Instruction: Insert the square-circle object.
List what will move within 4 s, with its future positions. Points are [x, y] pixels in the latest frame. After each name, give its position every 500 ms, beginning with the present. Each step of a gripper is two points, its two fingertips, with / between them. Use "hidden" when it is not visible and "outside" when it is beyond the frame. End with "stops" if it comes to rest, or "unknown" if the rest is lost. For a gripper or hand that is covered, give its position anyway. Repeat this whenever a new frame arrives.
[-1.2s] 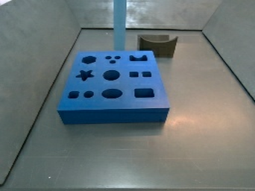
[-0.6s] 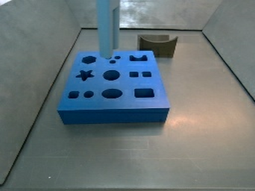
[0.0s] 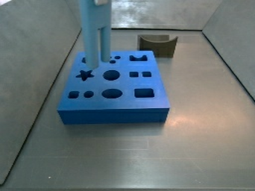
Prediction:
light blue square-circle peg: [96, 25] [86, 32] [82, 42] [77, 51] [72, 56] [72, 60] [73, 65] [71, 71] [69, 75]
gripper: [103, 1]/outside [87, 17]/[80, 8] [80, 35]/[81, 24] [69, 44]/[75, 33] [62, 49]/[67, 38] [63, 53]/[68, 41] [66, 61]/[71, 50] [61, 70]/[67, 59] [61, 74]/[67, 63]

